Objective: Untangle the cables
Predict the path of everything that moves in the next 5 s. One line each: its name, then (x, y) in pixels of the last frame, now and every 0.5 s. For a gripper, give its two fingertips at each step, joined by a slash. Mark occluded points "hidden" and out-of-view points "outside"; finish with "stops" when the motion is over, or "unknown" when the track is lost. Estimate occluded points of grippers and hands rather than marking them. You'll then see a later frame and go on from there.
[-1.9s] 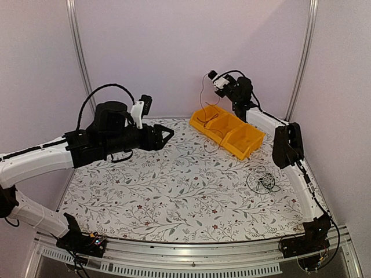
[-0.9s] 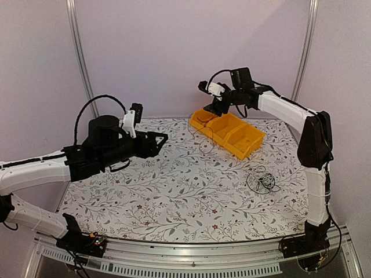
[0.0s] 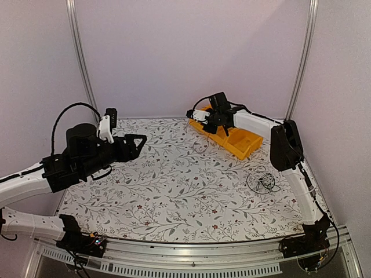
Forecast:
red cable: (198, 134) (194, 102) (209, 90) (212, 94) (210, 101) (206, 109) (203, 114) (201, 117) (201, 118) (201, 118) (193, 122)
robot's left gripper: (131, 140)/(146, 138) (138, 146)/(154, 146) (139, 146)/(154, 146) (138, 146)/(153, 145) (134, 148)/(149, 146) (132, 145)/(148, 143) (134, 147)/(150, 145) (138, 150)/(153, 148) (139, 151)/(155, 149) (150, 140)/(165, 136) (165, 135)/(178, 129)
robot's right gripper: (202, 124)/(202, 124) (204, 77)/(204, 76) (221, 62)/(222, 61) (224, 73)/(224, 72) (221, 85)/(222, 85) (218, 96)/(218, 96) (217, 110)/(219, 107) (217, 107)/(222, 98) (211, 134)/(215, 126) (215, 140)/(219, 133) (215, 146)/(217, 142)

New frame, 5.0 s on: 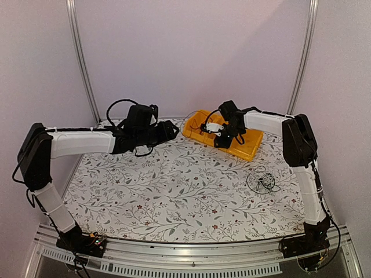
red cable: (192, 123) (189, 133) (189, 134) (192, 126) (200, 125) (199, 129) (198, 134) stops
robot's left gripper: (164, 135)/(177, 130) (163, 147)/(173, 141) (171, 139)/(179, 135) (172, 128)/(173, 128) (197, 117)/(197, 117) (185, 124)/(185, 124) (192, 132)/(194, 133) (181, 118)/(193, 122) (173, 125)/(184, 128) (183, 127)/(194, 130) (186, 130)/(196, 133)
robot's right gripper: (215, 147)/(217, 143) (217, 154)/(219, 150) (217, 156)/(219, 151) (217, 156)/(219, 151) (217, 156)/(219, 151) (217, 155)/(219, 151) (211, 131)/(214, 126) (213, 125)/(217, 120) (255, 136)/(261, 127) (268, 164)/(272, 158) (265, 170)/(268, 166)

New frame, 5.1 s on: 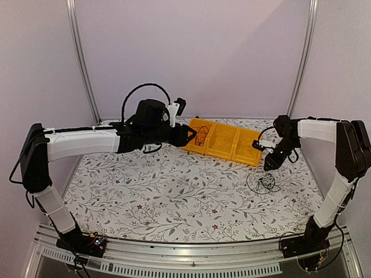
white cable: (264, 179) (265, 167) (250, 137) (239, 112) (239, 99) (242, 96) (243, 93) (225, 90) (230, 92) (234, 89) (234, 85)
black cable: (260, 181) (260, 179) (247, 169) (220, 180) (216, 173) (223, 158) (239, 163) (235, 166) (233, 166) (233, 170) (234, 172)
dark green cable: (267, 182) (267, 181) (254, 167) (224, 179) (216, 175) (217, 170) (232, 170) (230, 172) (228, 173) (227, 177) (231, 178)
white cable: (264, 182) (265, 180) (250, 163) (225, 173) (219, 164) (231, 148) (240, 152) (234, 158) (227, 155) (230, 164) (234, 169)
robot's left gripper: (185, 130)/(196, 134) (195, 126)/(208, 133) (236, 125)/(246, 137) (235, 157)/(239, 162) (215, 175)/(220, 180) (189, 183)/(193, 187) (188, 133)/(200, 142) (229, 127)/(239, 139) (218, 158)/(220, 160) (200, 153)/(207, 158) (217, 127)/(226, 138)
robot's right gripper: (265, 169)/(267, 167) (271, 143)/(271, 143) (252, 98)/(253, 98) (248, 53)/(248, 53) outside outside outside outside outside outside outside

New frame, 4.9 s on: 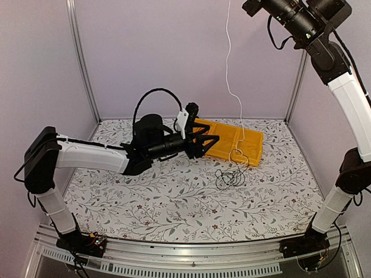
white cable: (234, 90) (233, 64) (212, 61) (207, 69) (219, 80) (222, 101) (226, 118) (221, 136) (221, 141) stops
white cable: (234, 168) (233, 173) stops
robot's left gripper: (209, 128)/(218, 138) (235, 151)/(238, 154) (204, 175)/(208, 178) (178, 157)/(186, 160) (167, 160)/(176, 163) (166, 163)/(175, 166) (165, 164)/(174, 168) (164, 165)/(174, 168) (161, 164)/(171, 166) (171, 153)/(181, 156) (189, 149)/(198, 153)
robot's right gripper: outside outside outside (222, 3)/(222, 3) (230, 24)/(230, 24) (236, 55)/(236, 55) (228, 96)/(228, 96) (222, 123)/(222, 123) (223, 139)/(224, 137) (236, 142)/(240, 136) (241, 161)/(243, 155)

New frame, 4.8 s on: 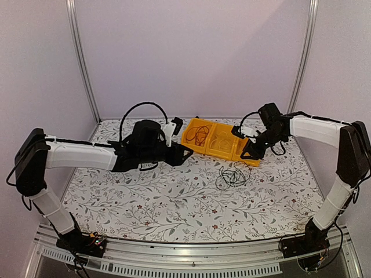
black cable: (234, 174) (234, 174) (235, 172) (223, 164) (206, 143) (217, 96) (237, 52) (234, 83) (246, 120) (254, 129) (249, 146)
dark green cable: (232, 178) (232, 178) (232, 177) (217, 174) (200, 170) (207, 172) (216, 177) stops
white cable: (232, 176) (232, 176) (232, 174) (220, 167) (202, 162) (204, 167) (214, 175) stops
robot's left gripper: (182, 148)/(192, 152) (193, 149)/(202, 154) (194, 153)/(203, 158) (205, 135)/(218, 144) (219, 148)/(223, 151) (207, 159)/(210, 161) (202, 173)/(205, 175) (196, 162)/(202, 166) (190, 160)/(198, 164) (188, 163)/(196, 167) (186, 164)/(194, 169)
robot's right gripper: (242, 157)/(244, 151) (240, 163)/(242, 158) (243, 162)/(243, 161) (229, 138)/(229, 138) (214, 115)/(214, 114) (221, 61)/(221, 61) outside (247, 40)/(247, 40) (256, 87)/(256, 87) (263, 101)/(264, 101) (255, 125)/(255, 125)

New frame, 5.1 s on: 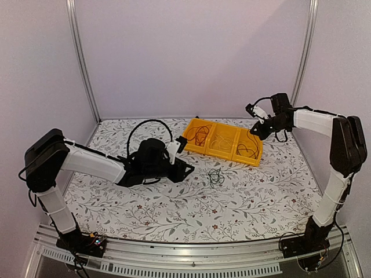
white cable: (214, 175) (214, 175) (214, 175) (214, 175) (214, 175) (214, 173) (213, 150) (202, 100) (209, 102) (218, 121) (221, 134)
robot's left gripper: (186, 164)/(194, 169) (184, 166)/(192, 170) (189, 159)/(197, 164) (193, 166)/(200, 170) (184, 170)/(192, 173) (182, 167)/(192, 171) (206, 147)/(216, 153) (206, 169)/(206, 170) (195, 164)/(201, 167) (179, 166)/(186, 169) (176, 165)/(183, 168)
robot's right gripper: (252, 132)/(252, 132) (248, 144)/(248, 144) (248, 139)/(252, 134) (229, 151)/(230, 148) (216, 161)/(218, 157) (217, 160)/(217, 160) (208, 127)/(208, 127) (212, 77)/(212, 77) (218, 72)/(218, 72) (225, 105)/(226, 105) (227, 111)/(227, 111)

